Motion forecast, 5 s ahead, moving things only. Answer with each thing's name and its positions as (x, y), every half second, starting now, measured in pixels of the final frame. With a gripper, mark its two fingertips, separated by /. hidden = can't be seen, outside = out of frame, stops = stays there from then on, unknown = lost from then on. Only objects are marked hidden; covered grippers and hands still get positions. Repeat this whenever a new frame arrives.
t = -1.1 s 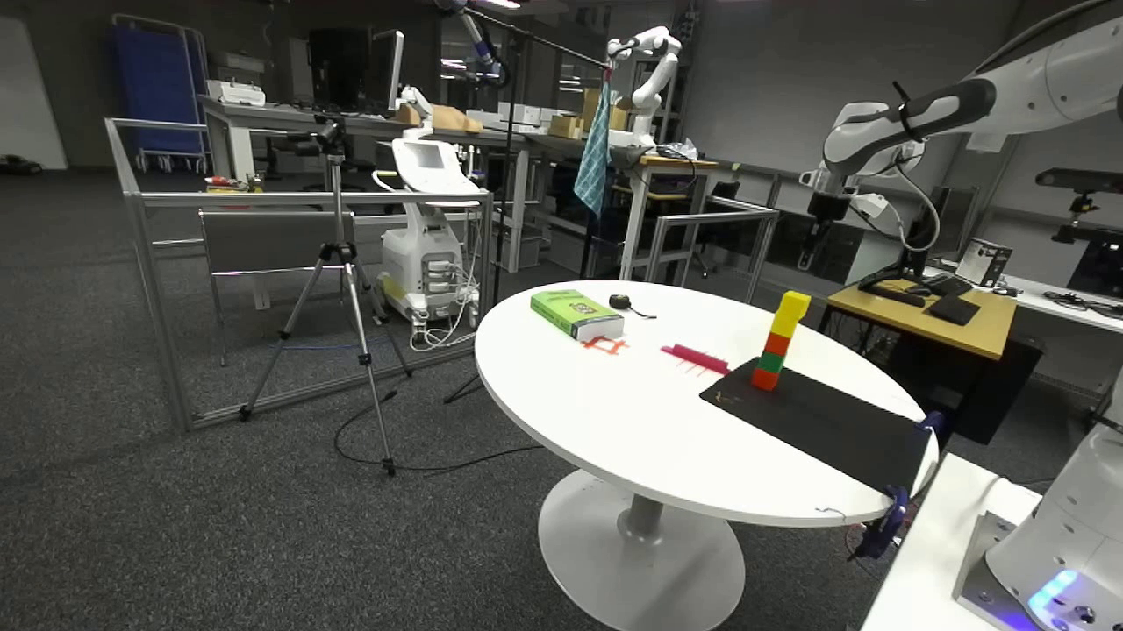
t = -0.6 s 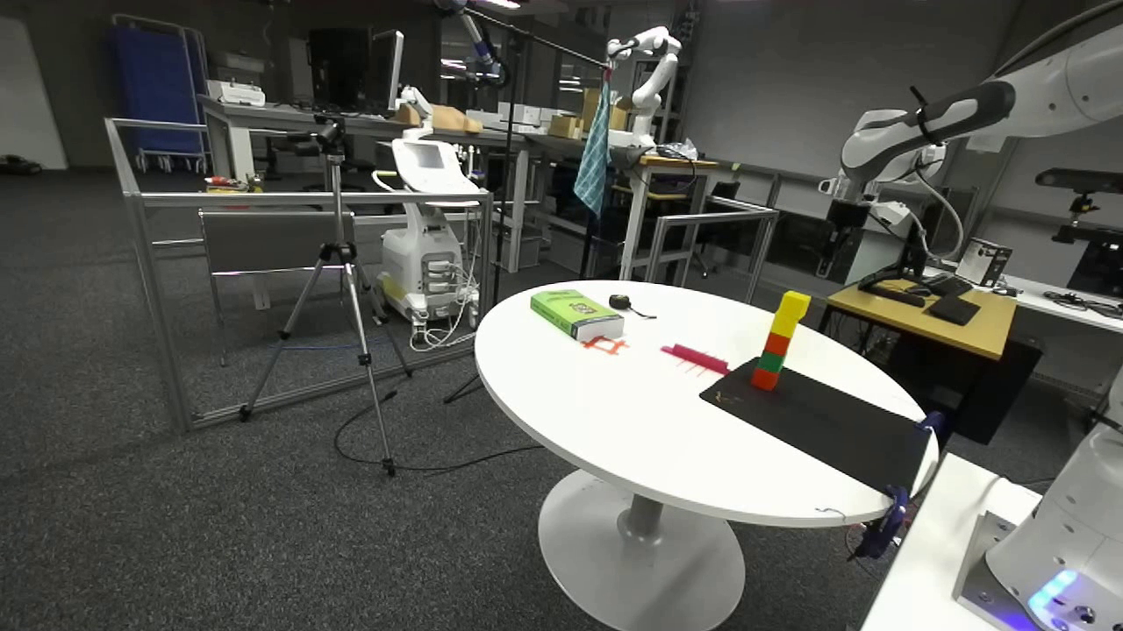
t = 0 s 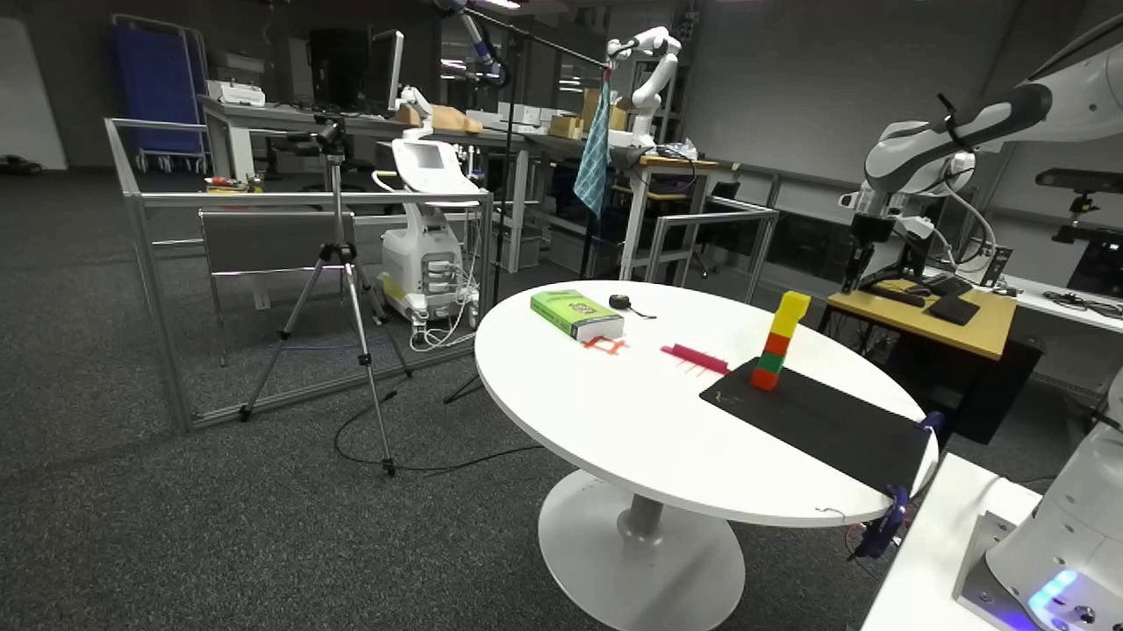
gripper: (851, 289)/(845, 295) (841, 297)/(839, 299) (825, 304)/(825, 304) (823, 307)/(823, 307) (822, 307)/(822, 307) (820, 305)/(820, 305) (818, 304)/(818, 304) stops

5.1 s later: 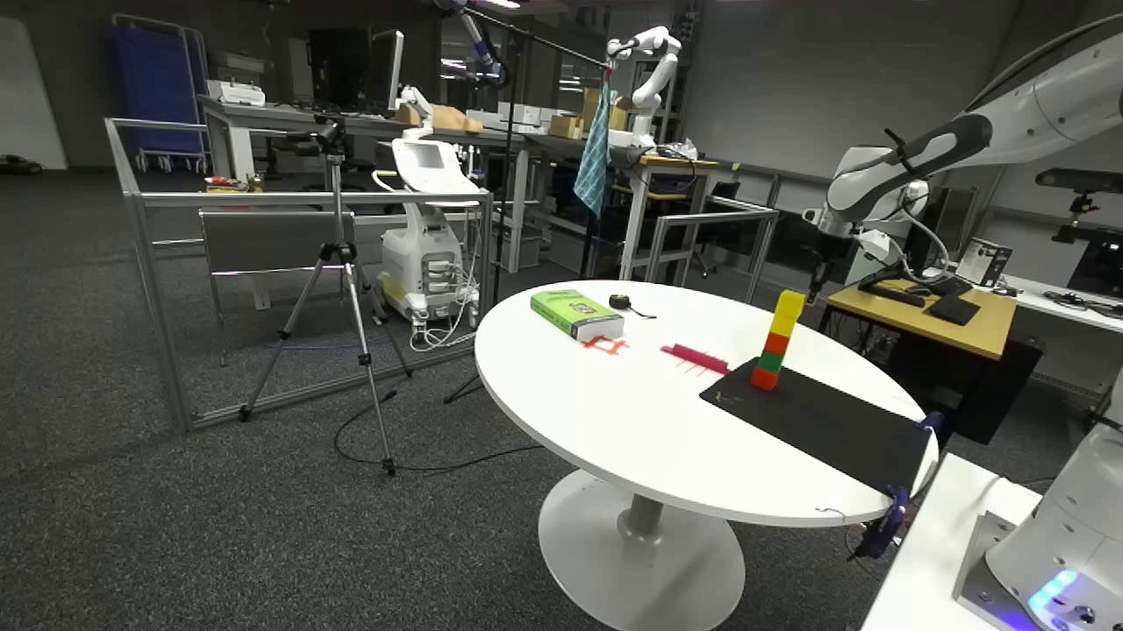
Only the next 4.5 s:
gripper: (810, 304)/(810, 304) (809, 302)/(809, 303) (810, 300)/(810, 300) (815, 291)/(815, 291) (842, 261)/(842, 261) (851, 233)/(851, 233) (857, 228)/(857, 228) stops

